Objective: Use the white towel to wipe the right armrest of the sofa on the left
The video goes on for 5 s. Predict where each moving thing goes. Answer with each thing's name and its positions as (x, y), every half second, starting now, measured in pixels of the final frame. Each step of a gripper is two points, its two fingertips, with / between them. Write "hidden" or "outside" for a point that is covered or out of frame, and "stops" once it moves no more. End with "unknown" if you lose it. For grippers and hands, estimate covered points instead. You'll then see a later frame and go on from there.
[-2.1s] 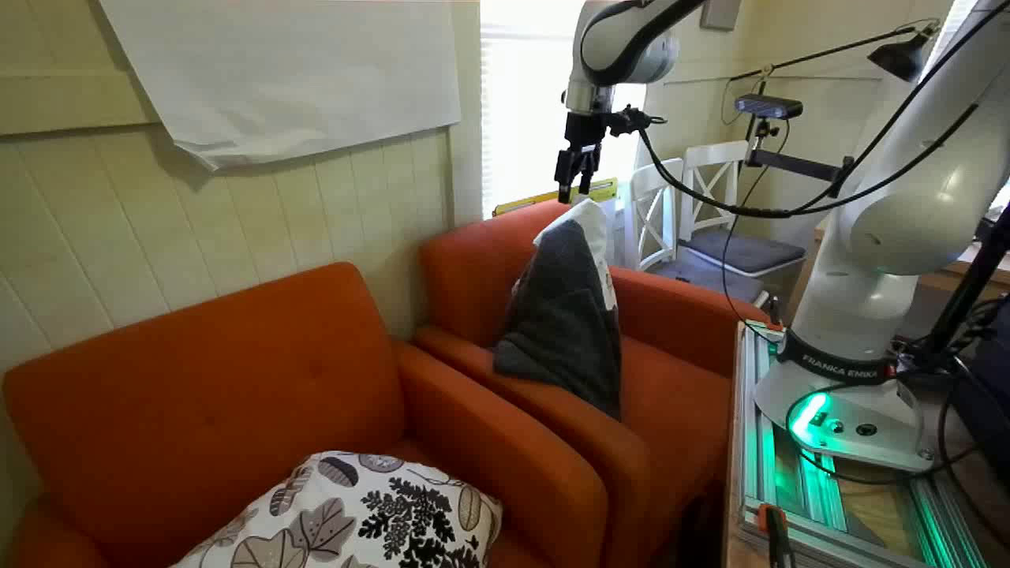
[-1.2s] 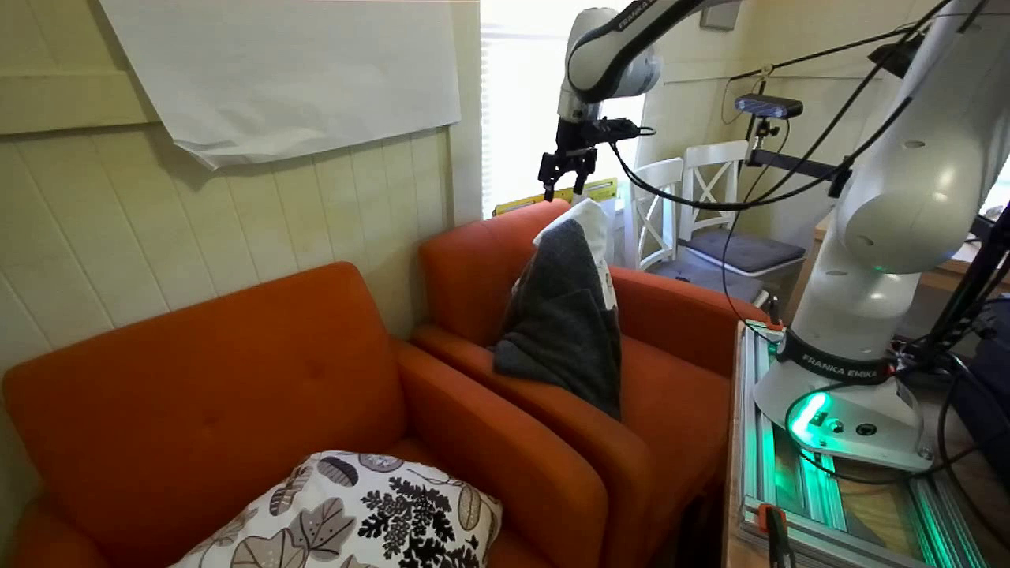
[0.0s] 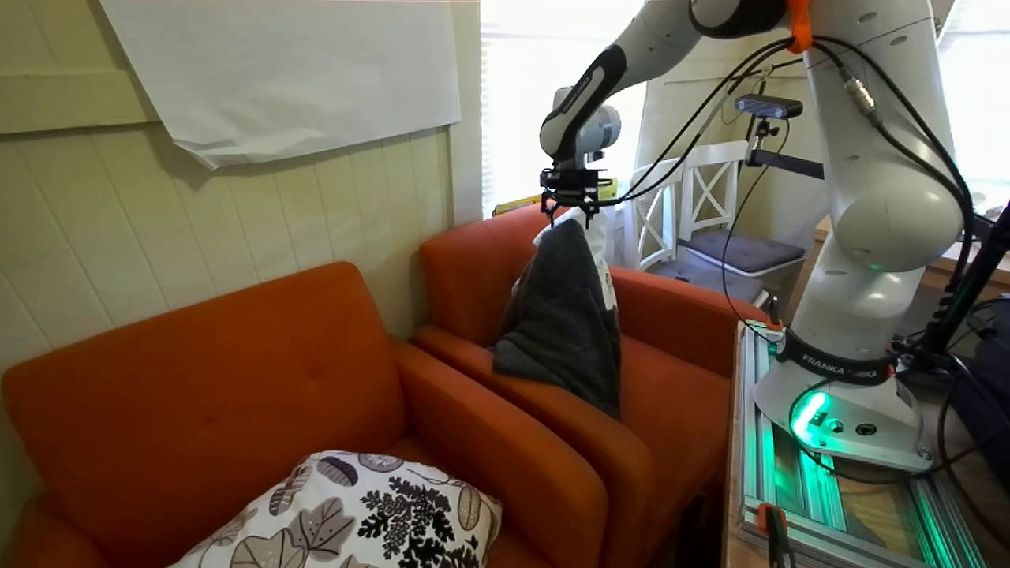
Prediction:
white towel: (581, 230) (581, 230) (581, 230) (581, 231) (581, 232) (576, 226) (571, 220) (564, 215) (551, 219) (522, 239) (494, 268)
gripper: (586, 227)/(555, 226) (580, 229)/(551, 224) (580, 228)/(551, 223) (579, 219)/(555, 210) (582, 228)/(568, 224) (584, 221)/(581, 220) (584, 206)/(580, 207) (561, 198)/(556, 199) (550, 203)/(545, 203) (521, 219)/(517, 220) (488, 253)/(484, 254)

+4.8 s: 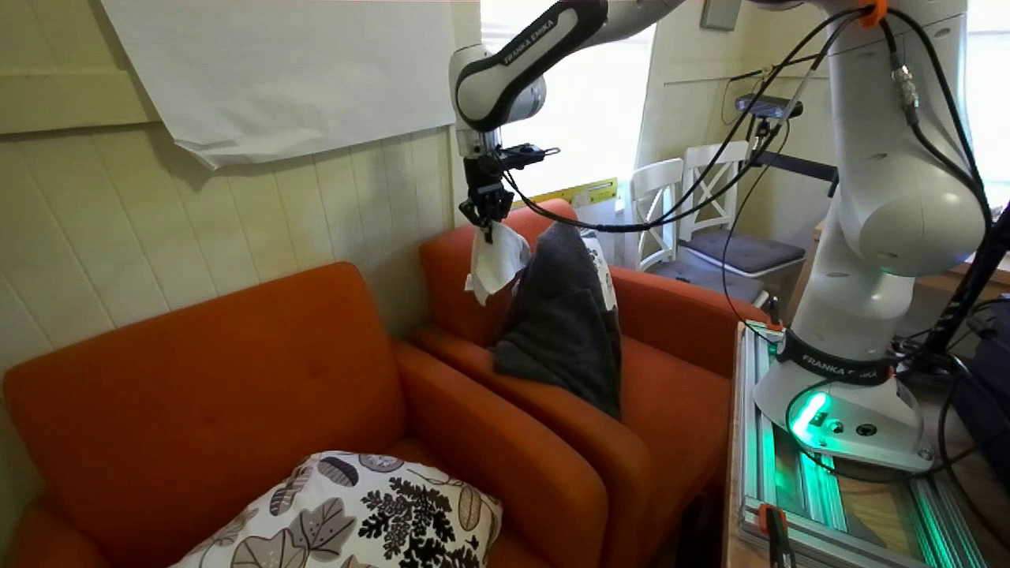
white towel: (497, 259) (490, 282) (485, 329) (488, 367) (492, 386) (488, 391) (484, 396) (482, 396) (514, 413) (536, 425) (523, 418)
gripper: (495, 239)/(491, 241) (490, 257)/(486, 259) (477, 301)/(475, 304) (487, 357)/(485, 360) (489, 368)/(488, 370) (499, 418)/(498, 421) (483, 412)/(482, 416) (467, 387)/(465, 391) (493, 413)/(492, 416) (547, 426)/(548, 429) (525, 420)/(525, 423)

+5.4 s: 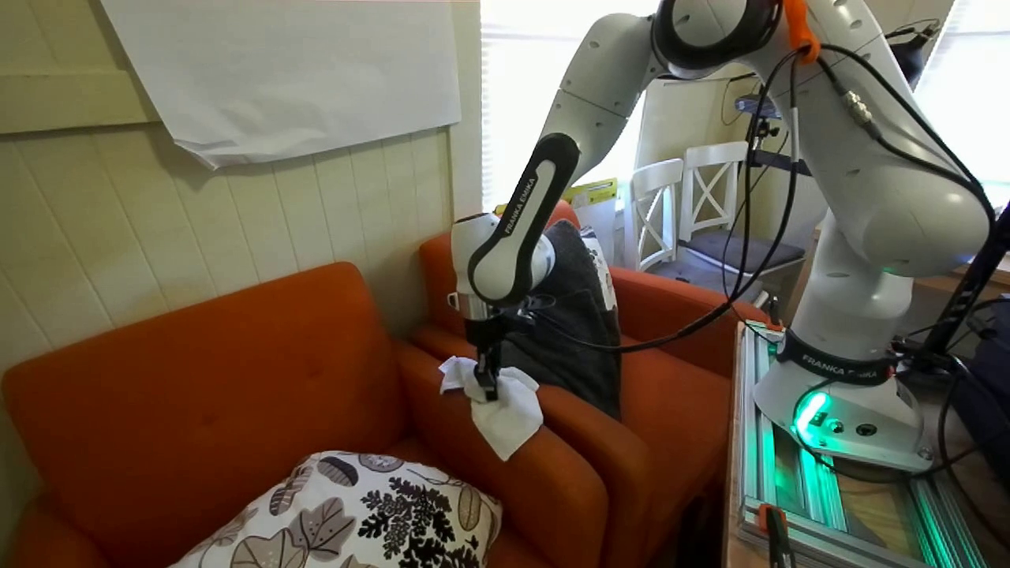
white towel: (497, 402) (504, 407) (513, 414) (533, 428) (531, 432) (506, 419) (490, 409) (500, 413) (508, 407) (513, 391) (507, 358)
gripper: (493, 395)/(492, 398) (481, 385)/(479, 388) (517, 411)/(517, 414) (539, 427)/(540, 429) (544, 430)/(545, 433) (491, 417)/(490, 420) (472, 401)/(471, 404) (511, 425)/(511, 428) (545, 446)/(546, 448) (506, 374)/(505, 377) (499, 337)/(497, 340)

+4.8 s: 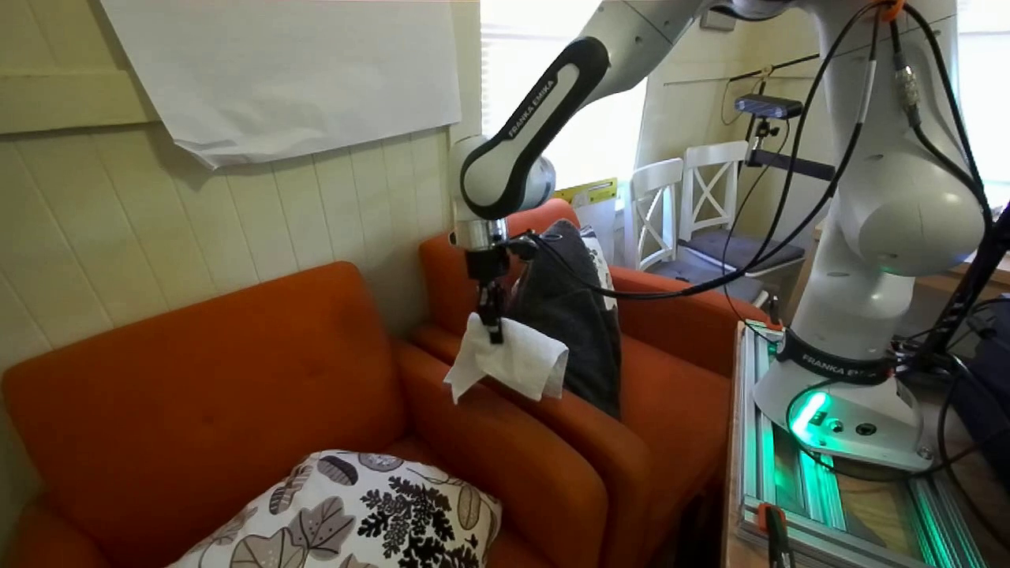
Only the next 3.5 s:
white towel: (507, 357) (504, 346) (507, 323) (520, 310) (534, 306) (556, 299) (568, 301) (571, 305)
cushion covered with dark grey cloth: (563, 320) (563, 320) (563, 320) (564, 321) (568, 324) (575, 329) (581, 334) (582, 336)
gripper: (499, 341)/(497, 343) (497, 336)/(496, 338) (495, 298)/(493, 299) (514, 282)/(511, 282) (545, 283)/(541, 285) (570, 271)/(566, 273) (589, 283)/(585, 285) (587, 271)/(567, 279)

